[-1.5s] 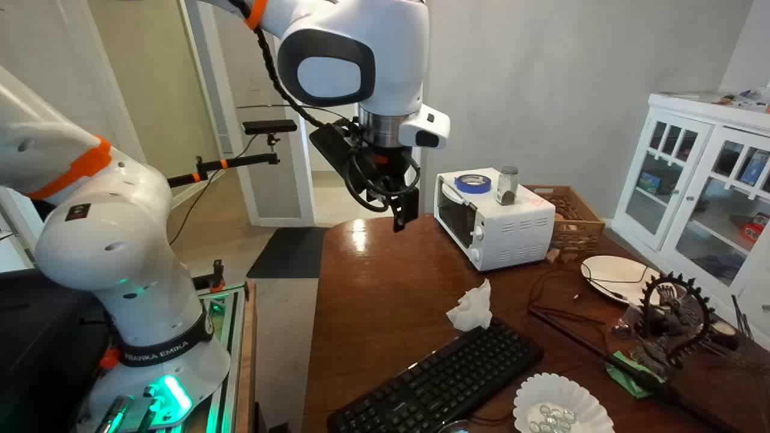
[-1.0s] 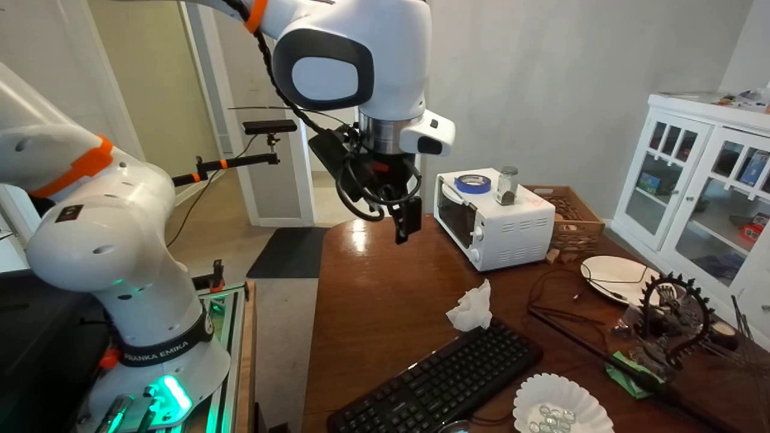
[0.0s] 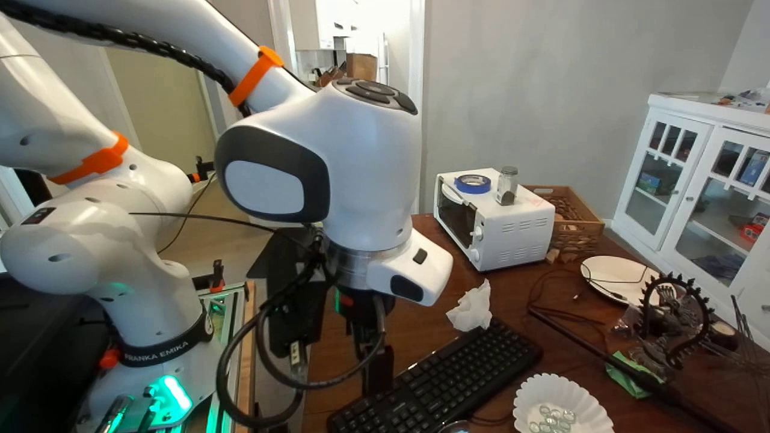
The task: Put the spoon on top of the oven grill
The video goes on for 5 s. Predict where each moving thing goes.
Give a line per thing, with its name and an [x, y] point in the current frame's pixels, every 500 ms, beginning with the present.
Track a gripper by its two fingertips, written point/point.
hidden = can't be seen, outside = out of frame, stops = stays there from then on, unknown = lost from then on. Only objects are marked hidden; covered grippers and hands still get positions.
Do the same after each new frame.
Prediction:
gripper: [370, 392]/[353, 336] [374, 404]/[356, 347] outside/[366, 421] outside outside outside outside outside outside outside outside

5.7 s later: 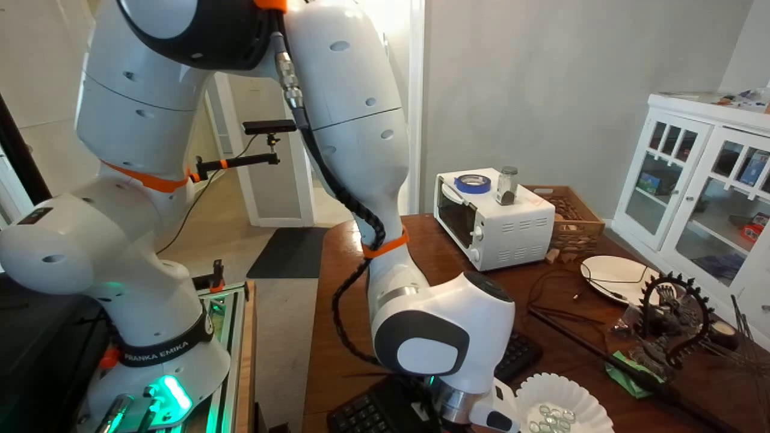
metal spoon: hidden hidden hidden hidden hidden [449, 429] [438, 416] [467, 358] [493, 298] [506, 246] [515, 244]
gripper: outside outside outside outside outside [458, 422]/[456, 420] [452, 402]/[450, 400] [474, 374]/[471, 373] [496, 275]/[494, 275] [504, 235]/[502, 236] [506, 238]/[504, 238]

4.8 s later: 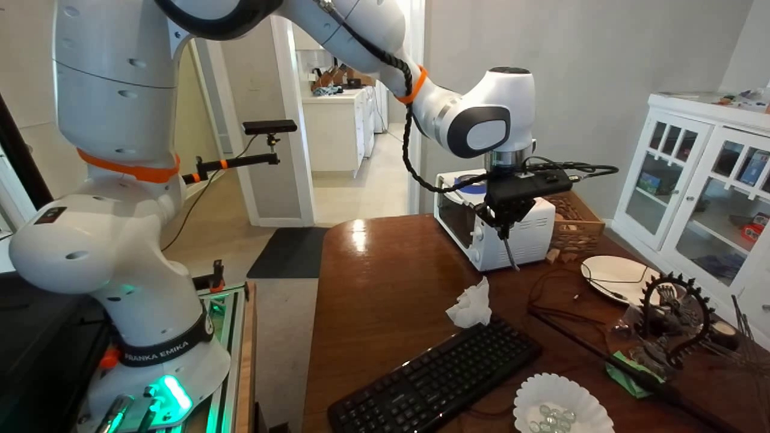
metal spoon: [508, 248] [527, 238] [565, 216] [574, 192] [570, 185] [559, 187] [548, 189] [540, 192] [534, 196] [526, 196] [522, 195]
grey spice shaker: [507, 185] [507, 185] [507, 185] [507, 185] [507, 186] [507, 186] [507, 186] [504, 186] [500, 185] [493, 183] [489, 181]
gripper: [504, 238]/[502, 238] [525, 230]/[523, 231] [558, 209]/[556, 210] [568, 183]/[567, 184] [560, 175]/[559, 176] [563, 180]/[562, 181] [544, 185]/[543, 186] [537, 190]/[536, 190] [532, 192]/[531, 193] [524, 194]/[523, 195] [519, 192]/[518, 193]

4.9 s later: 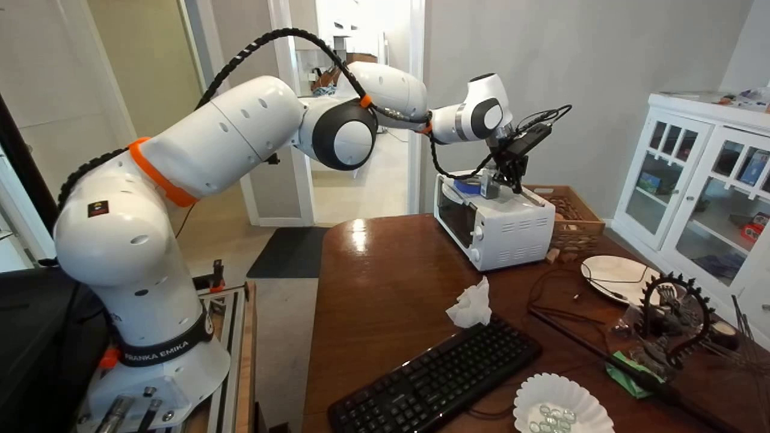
gripper: [519, 192]/[518, 193] [520, 189]/[513, 196] [527, 179]/[509, 194] [550, 167]/[527, 184] [550, 162]/[519, 177] [523, 167]/[489, 178] [524, 168]/[490, 178] [520, 179]/[488, 186] [489, 188]/[462, 189] [479, 194]/[453, 193] [479, 194]/[453, 193]

